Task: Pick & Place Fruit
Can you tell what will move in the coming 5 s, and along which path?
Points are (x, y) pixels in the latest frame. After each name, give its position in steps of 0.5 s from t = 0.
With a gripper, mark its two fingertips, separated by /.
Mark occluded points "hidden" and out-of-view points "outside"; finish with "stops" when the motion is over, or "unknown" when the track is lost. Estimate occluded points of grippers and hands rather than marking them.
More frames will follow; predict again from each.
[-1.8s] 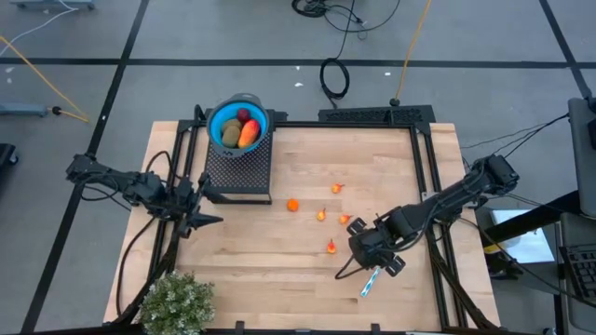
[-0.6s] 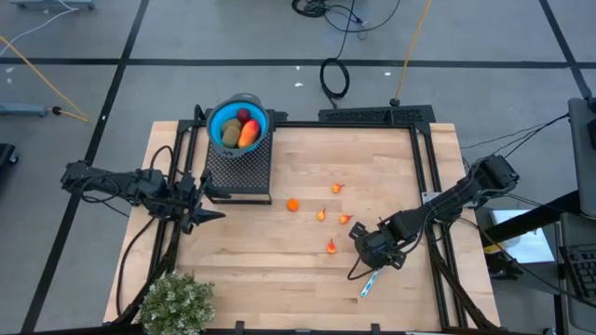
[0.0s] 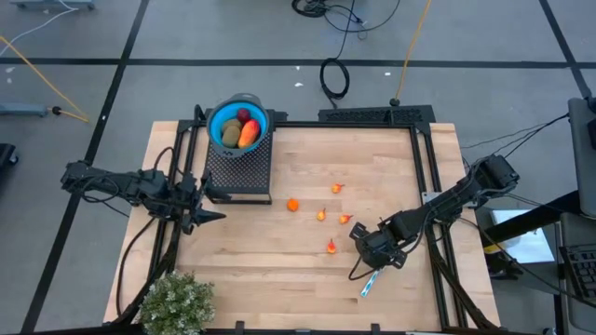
dark red plum: hidden hidden (324, 241) (314, 226) (313, 215) (313, 211) stops
robot's left gripper: (232, 200)/(226, 217) (232, 200)/(227, 217) (232, 200)/(226, 217) (232, 200)/(226, 216) (232, 200)/(226, 216) (232, 199)/(226, 214) (243, 200)/(236, 214) (265, 206)/(258, 220) (291, 193)/(289, 212) (314, 197)/(312, 221) (323, 198)/(322, 222)
robot's right gripper: (374, 257)/(363, 250) (358, 252)/(350, 243) (321, 249)/(319, 235) (309, 232)/(309, 223) (308, 216)/(309, 217) (308, 212)/(309, 212) (307, 210)/(309, 203) (307, 208)/(309, 195) (308, 211)/(311, 195) stops

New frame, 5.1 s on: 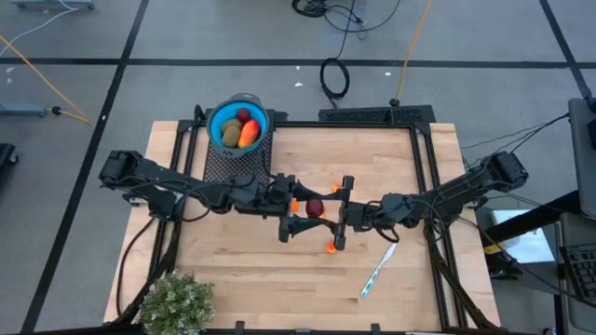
robot's left gripper: (324, 199)/(322, 223) (324, 198)/(322, 222) (324, 197)/(323, 220) (323, 193)/(323, 215) (323, 199)/(323, 213) (323, 204)/(322, 219) (322, 209)/(321, 226) (322, 210)/(321, 223) (322, 197)/(322, 216) (323, 194)/(323, 211) (323, 200)/(322, 210)

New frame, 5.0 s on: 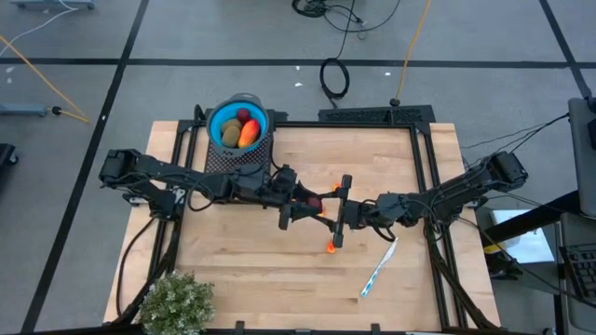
dark red plum: (313, 204) (311, 202) (278, 153) (251, 121) (243, 119) (236, 117) (232, 113) (230, 113) hidden (230, 113) (230, 113)
robot's left gripper: (323, 200)/(322, 210) (320, 193)/(321, 203) (284, 147)/(291, 155) (253, 113)/(264, 118) (234, 108)/(246, 111) (225, 108)/(238, 110) (226, 107)/(238, 112) (224, 105)/(241, 113) (242, 98)/(254, 107) (263, 135)/(266, 142) (260, 160)/(260, 161)
robot's right gripper: (307, 214)/(310, 198) (310, 221)/(312, 201) (322, 205)/(327, 187) (331, 182)/(333, 176) (348, 176)/(348, 175) (351, 167)/(351, 167) (351, 166)/(351, 166) (351, 167)/(351, 166) (352, 175)/(352, 175) (349, 195)/(349, 195) (340, 200)/(340, 199)

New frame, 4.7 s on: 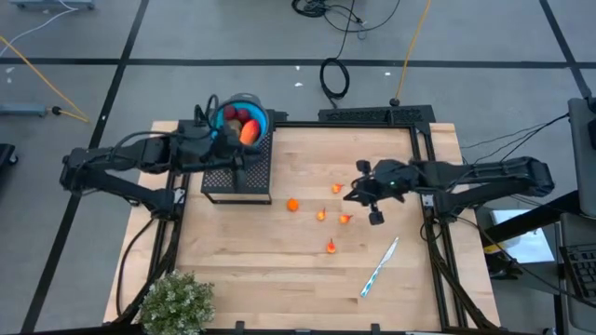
small yellow-orange cherry: (336, 188) (336, 188) (336, 188) hidden hidden hidden (332, 179) (373, 181) (365, 181) (346, 179) (327, 185)
robot's left gripper: (265, 151)/(266, 155) (253, 161)/(253, 162) (228, 164)/(228, 165) (223, 168)/(223, 169) (223, 168)/(223, 170) (223, 169)/(223, 171) (224, 169)/(224, 170) (236, 173)/(236, 175) (243, 177)/(243, 179) (253, 174)/(253, 176) (277, 176)/(277, 179)
robot's right gripper: (344, 199)/(344, 199) (339, 200)/(339, 197) (335, 193)/(333, 181) (336, 195)/(333, 181) (337, 197)/(334, 185) (336, 192)/(335, 185) (329, 183)/(329, 177) (365, 182)/(361, 173) (402, 194)/(399, 184) (357, 186)/(353, 177) (323, 190)/(320, 182)

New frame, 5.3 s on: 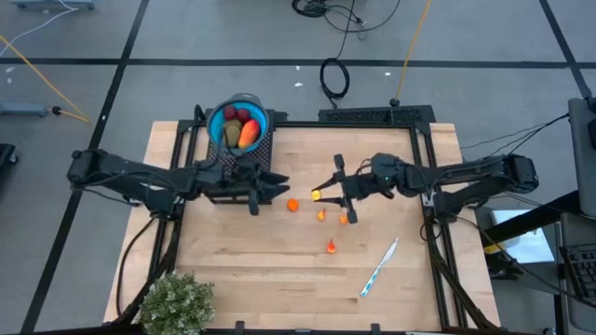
small yellow-orange cherry: (316, 195) (319, 190) (321, 188) (322, 190) (322, 191) (322, 191) (321, 191) (321, 191) (320, 191) (319, 189) (311, 181)
robot's left gripper: (290, 180)/(290, 188) (310, 190)/(312, 200) (315, 191)/(319, 200) (318, 187)/(323, 196) (318, 182)/(325, 192) (317, 180)/(324, 189) (320, 180)/(328, 189) (325, 185)/(333, 194) (327, 187)/(331, 191) (328, 189)/(331, 193) (316, 179)/(320, 183)
robot's right gripper: (314, 199)/(312, 191) (313, 195)/(314, 187) (320, 191)/(321, 184) (320, 192)/(321, 185) (321, 193)/(321, 186) (319, 194)/(320, 187) (319, 195)/(320, 188) (320, 195)/(320, 187) (320, 195)/(320, 188) (320, 198)/(322, 186) (330, 182)/(335, 168)

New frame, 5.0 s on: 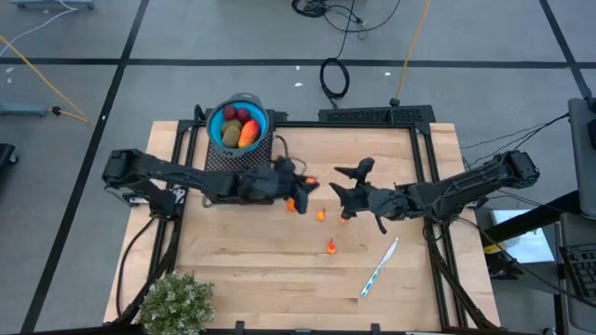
small yellow-orange cherry: (311, 181) (266, 138) (234, 124) hidden hidden hidden hidden hidden hidden (223, 137) (223, 137)
robot's left gripper: (316, 179)/(320, 183) (269, 127)/(274, 131) (232, 116)/(239, 118) (220, 120)/(227, 121) (220, 123)/(227, 125) (220, 125)/(229, 127) (218, 120)/(229, 124) (246, 155)/(250, 158) (267, 191)/(267, 192) (257, 194)/(257, 194) (234, 186)/(234, 187)
robot's right gripper: (330, 182)/(335, 168) (342, 169)/(344, 164) (349, 155)/(349, 155) (351, 150)/(351, 150) (351, 150)/(351, 150) (351, 150)/(351, 150) (347, 158)/(347, 158) (353, 200)/(353, 200) (349, 218)/(348, 217) (348, 218)/(346, 212) (346, 219)/(343, 209)

